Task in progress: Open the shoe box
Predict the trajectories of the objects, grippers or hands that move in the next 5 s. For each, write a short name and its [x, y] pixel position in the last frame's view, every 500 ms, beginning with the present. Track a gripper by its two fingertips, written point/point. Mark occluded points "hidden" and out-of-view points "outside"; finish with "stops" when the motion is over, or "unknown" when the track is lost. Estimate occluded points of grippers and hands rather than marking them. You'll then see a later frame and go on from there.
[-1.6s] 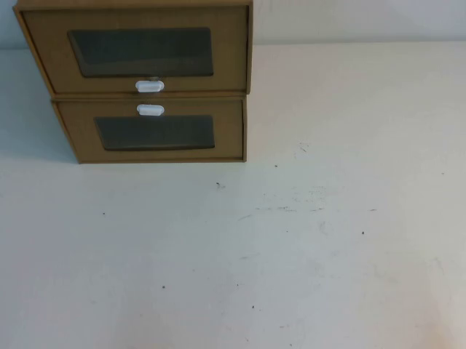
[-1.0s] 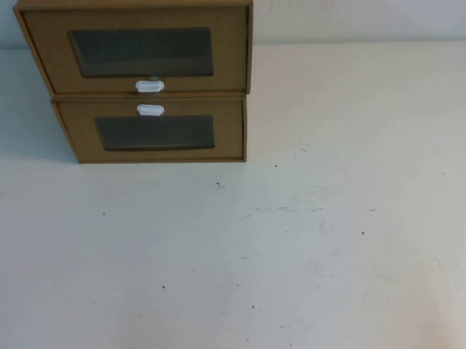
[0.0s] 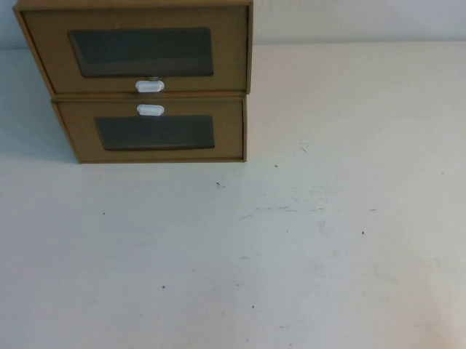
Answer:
right gripper: outside outside outside outside outside outside outside outside outside [363, 172]/[363, 184] [222, 172]/[219, 181]

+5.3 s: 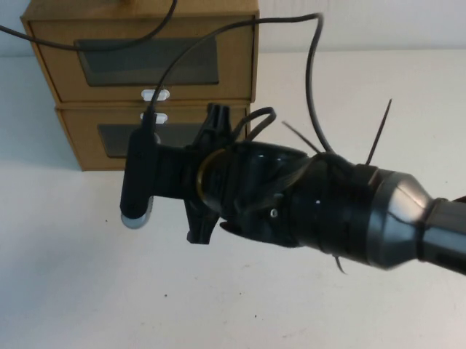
right gripper: [169, 154]/[167, 167] [148, 119]/[148, 149] [155, 81]/[153, 116] [152, 89]/[150, 119] [152, 82]/[149, 111] [151, 85]/[149, 107] [150, 91]/[149, 103] [151, 92]/[149, 101] [162, 102]/[161, 109] [163, 99]/[160, 112] [167, 78]/[160, 105]

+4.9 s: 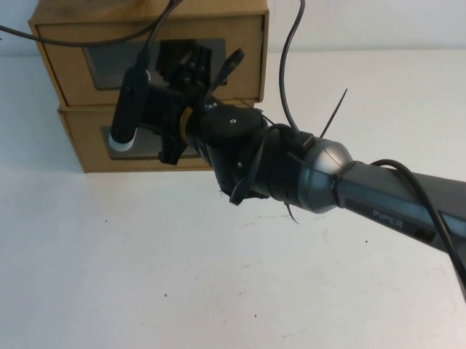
right gripper: [167, 77]/[160, 104] [167, 82]/[161, 108] [167, 88]/[161, 111] [165, 89]/[160, 111] [163, 91]/[159, 109] [162, 91]/[159, 102] [159, 92]/[158, 101] [158, 97]/[157, 105] [163, 106]/[161, 117] [166, 104]/[162, 125] [163, 85]/[157, 111]

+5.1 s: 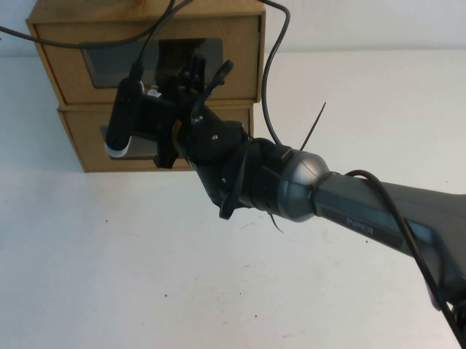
right gripper: [163, 82]/[157, 109] [157, 87]/[154, 108] [161, 91]/[158, 102] [159, 89]/[156, 100] [157, 88]/[154, 97] [160, 90]/[158, 100] [163, 93]/[162, 102] [167, 92]/[165, 101] [170, 90]/[167, 99] [169, 88]/[167, 98] [165, 89]/[163, 98]

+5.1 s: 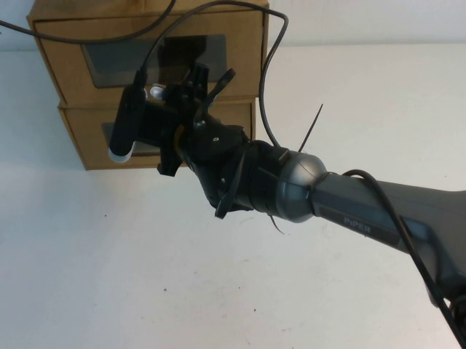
brown cardboard shoe box drawer: [152, 57] [151, 57] [152, 57] [153, 61] [159, 77] [163, 101] [165, 128] [161, 138] stops
right gripper: [165, 89]/[162, 98] [164, 89]/[162, 98] [163, 91]/[162, 99] [164, 99]/[162, 107] [173, 126]/[172, 135] [181, 177]/[180, 186] [190, 220]/[186, 232] [198, 230]/[189, 257] [254, 205]/[236, 247] outside outside

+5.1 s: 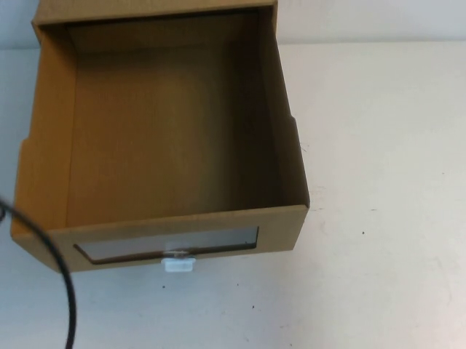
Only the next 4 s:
left gripper: outside [6, 324]/[16, 326] [10, 296]/[21, 298] [11, 297]/[22, 298] [11, 297]/[22, 298] [11, 297]/[22, 298] [11, 297]/[22, 298] outside outside

